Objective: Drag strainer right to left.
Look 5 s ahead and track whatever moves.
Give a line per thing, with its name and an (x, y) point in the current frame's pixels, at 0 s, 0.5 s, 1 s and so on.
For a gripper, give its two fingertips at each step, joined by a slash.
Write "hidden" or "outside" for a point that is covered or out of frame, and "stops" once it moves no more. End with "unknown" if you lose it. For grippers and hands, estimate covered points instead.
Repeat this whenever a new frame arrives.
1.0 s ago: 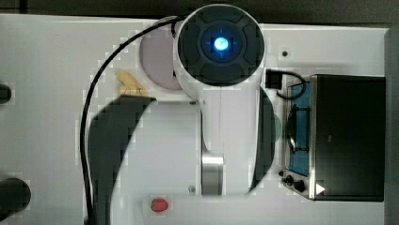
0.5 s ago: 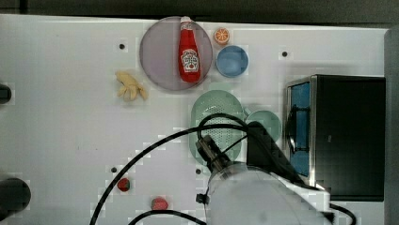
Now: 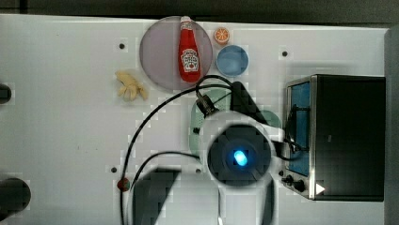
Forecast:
green oval strainer: (218, 129) (217, 129) (212, 127) (206, 125) (197, 126) (189, 128) (177, 133) (159, 139) (143, 137) (126, 135) (105, 134)
gripper: (229, 143)/(208, 110) (208, 165)/(200, 140) (196, 144)/(194, 120) (188, 145)/(185, 120) (182, 146)/(179, 121) (175, 149)/(171, 124) (159, 152)/(159, 127) (138, 156)/(139, 131) (124, 154)/(126, 129) (107, 150)/(110, 124) (83, 150)/(85, 125)

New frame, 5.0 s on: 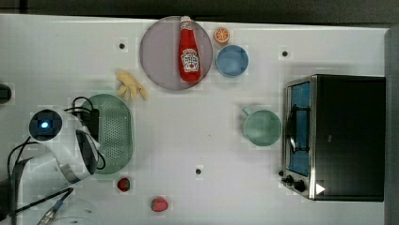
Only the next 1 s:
green oval strainer: (107, 134) (89, 134) (86, 133)
gripper: (85, 150)/(86, 125) (67, 147)/(69, 121) (70, 148)/(72, 123)

